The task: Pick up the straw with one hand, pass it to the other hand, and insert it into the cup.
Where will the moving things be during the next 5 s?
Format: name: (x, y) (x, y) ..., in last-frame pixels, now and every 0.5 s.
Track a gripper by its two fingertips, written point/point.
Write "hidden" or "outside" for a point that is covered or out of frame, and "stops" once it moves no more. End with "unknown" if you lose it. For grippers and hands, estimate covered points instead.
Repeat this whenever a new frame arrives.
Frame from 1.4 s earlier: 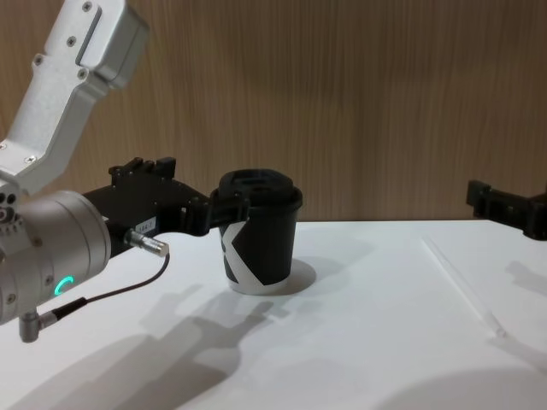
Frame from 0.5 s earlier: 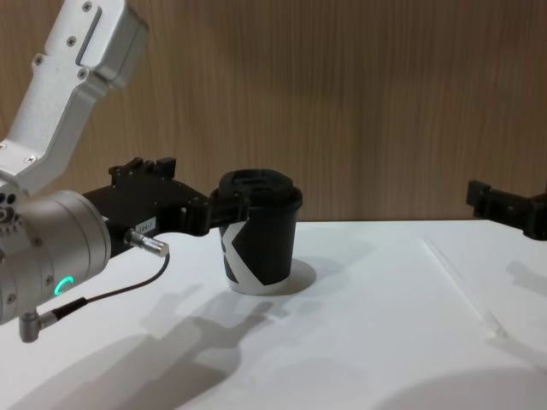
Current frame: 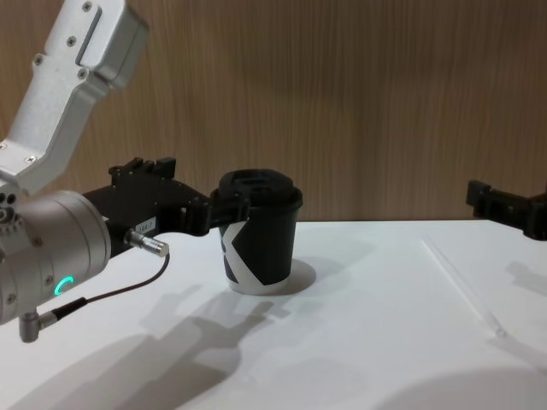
white straw: (462, 286) (462, 286) (462, 286) (462, 286) (462, 286) (462, 286) (462, 286) (462, 286) (458, 286) (452, 285) (446, 248)
right gripper: (474, 194)/(545, 186) (467, 216)/(540, 204) (459, 238)/(533, 222) (457, 255)/(529, 236) (457, 267)/(526, 247) (458, 280)/(524, 259) (455, 289)/(521, 268) (451, 294)/(512, 273) (458, 294)/(499, 279) (467, 293)/(487, 286) (467, 257)/(478, 254)

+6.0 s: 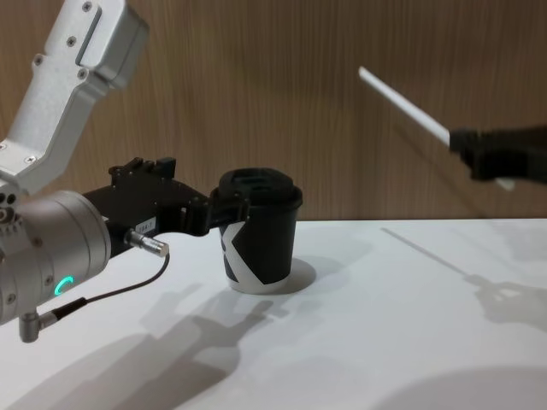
white straw: (436, 128) (425, 88) (413, 47) (402, 7) (416, 6) (415, 5) (410, 5) (407, 5) stops
left gripper: (244, 206)/(168, 167) (244, 206)/(168, 167) (244, 206)/(168, 167) (244, 206)/(168, 167) (244, 206)/(168, 167) (244, 206)/(168, 167) (240, 165)/(165, 137) (235, 97)/(159, 89) (227, 23)/(147, 30) outside outside

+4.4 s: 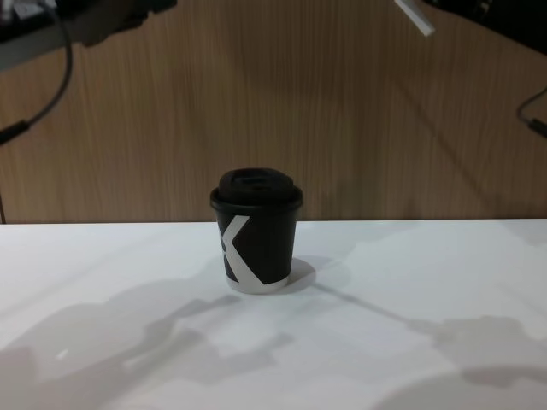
white straw: (405, 4) (405, 4) (405, 4) (405, 4) (405, 4) (405, 4) (405, 4) (406, 4) (408, 3) (386, 3) (333, 8)

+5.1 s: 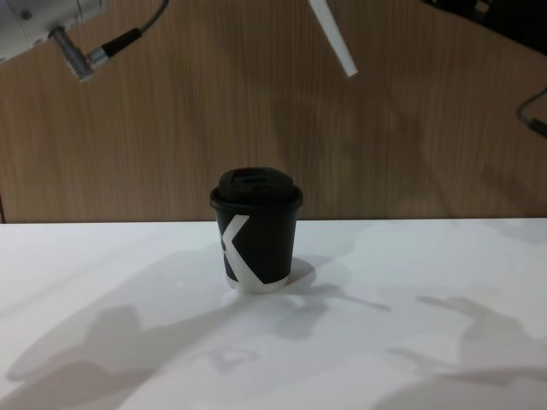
white straw: (321, 9) (283, 27) (245, 46) (243, 58) (251, 69) (256, 82) (263, 92) (262, 106) (257, 133) (255, 153) (256, 159)
left gripper: outside outside outside outside (265, 3)/(255, 1) (270, 15)/(260, 12) (277, 27)/(267, 26) (274, 44)/(264, 43) (278, 76)/(249, 73) (276, 80)/(227, 81) (260, 65)/(193, 69)

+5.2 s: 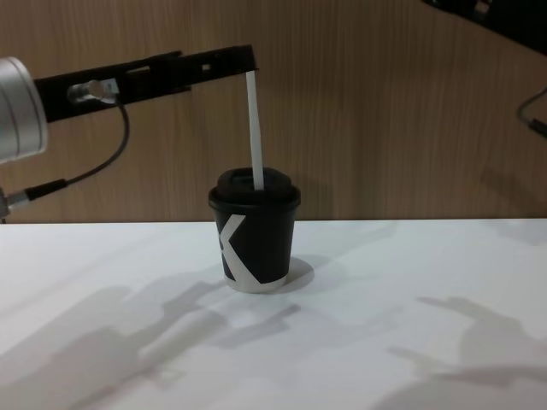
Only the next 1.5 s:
left gripper: (250, 58)/(177, 62) (237, 62)/(154, 67) (230, 65)/(140, 70) (227, 66)/(135, 71)
right gripper: outside outside (337, 45)/(387, 37) (338, 58)/(388, 49)

